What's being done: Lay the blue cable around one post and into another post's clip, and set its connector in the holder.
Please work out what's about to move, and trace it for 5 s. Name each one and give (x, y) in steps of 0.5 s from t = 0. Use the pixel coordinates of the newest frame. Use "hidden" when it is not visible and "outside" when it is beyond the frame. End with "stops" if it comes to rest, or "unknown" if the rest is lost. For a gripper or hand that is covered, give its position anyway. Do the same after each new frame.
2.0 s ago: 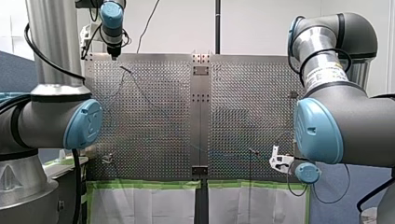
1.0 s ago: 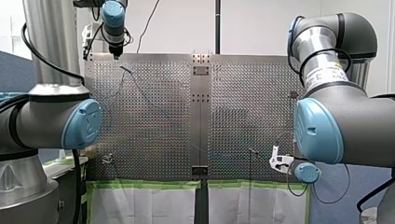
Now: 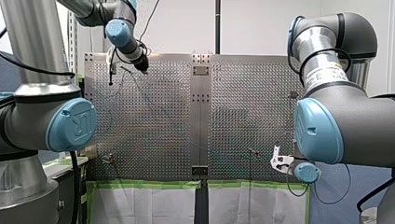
robot's left gripper: (146, 67) (153, 90) (161, 105) (176, 104) (191, 116) (201, 129) (200, 140) (201, 144) (208, 149) (209, 152) (216, 156)

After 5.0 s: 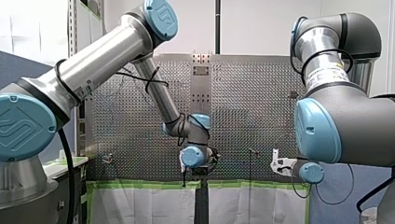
robot's left gripper: (216, 156) (219, 163) (218, 158) (217, 157) (217, 166) (219, 158) (221, 157) (222, 157) (221, 157) (220, 160) (219, 155)

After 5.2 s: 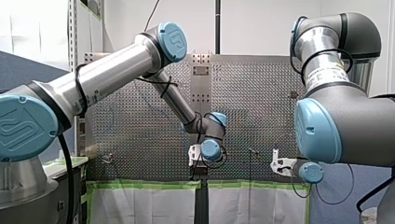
robot's left gripper: (219, 156) (220, 157) (220, 157) (220, 157) (221, 156) (223, 154) (227, 151) (232, 155) (235, 158) stops
robot's right gripper: (289, 165) (289, 164) (290, 164) (290, 164) (290, 164) (290, 164) (293, 162) (296, 156) (300, 153) (302, 152) (304, 155)

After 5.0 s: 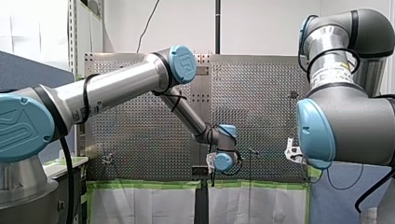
robot's left gripper: (237, 157) (240, 160) (240, 158) (241, 157) (241, 159) (240, 156) (238, 155) (236, 155) (236, 158) (239, 159) (247, 158)
robot's right gripper: (304, 155) (304, 155) (303, 155) (301, 154) (301, 154) (301, 151) (300, 149) (300, 149) (298, 149) stops

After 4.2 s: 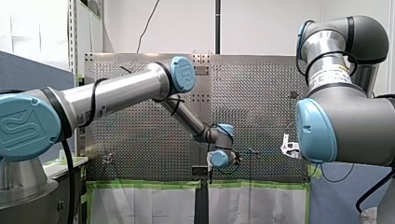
robot's left gripper: (238, 158) (243, 156) (247, 162) (246, 162) (243, 162) (243, 162) (242, 162) (242, 161) (240, 147) (235, 133) (230, 120)

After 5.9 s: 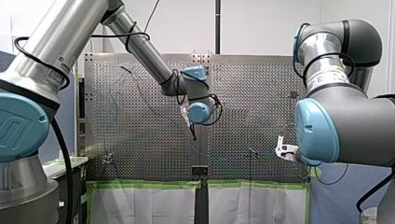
blue cable with connector: (170, 126) (170, 126) (171, 126) (172, 126) (174, 125) (178, 120) (183, 117) (186, 114) (189, 117) (190, 120) (190, 121)
robot's left gripper: (215, 100) (202, 93) (196, 106) (190, 128) (180, 140) (167, 153) stops
robot's right gripper: (290, 152) (289, 152) (289, 152) (291, 153) (295, 146) (291, 134) (284, 119) (282, 107) (286, 91) (293, 87) (298, 91)

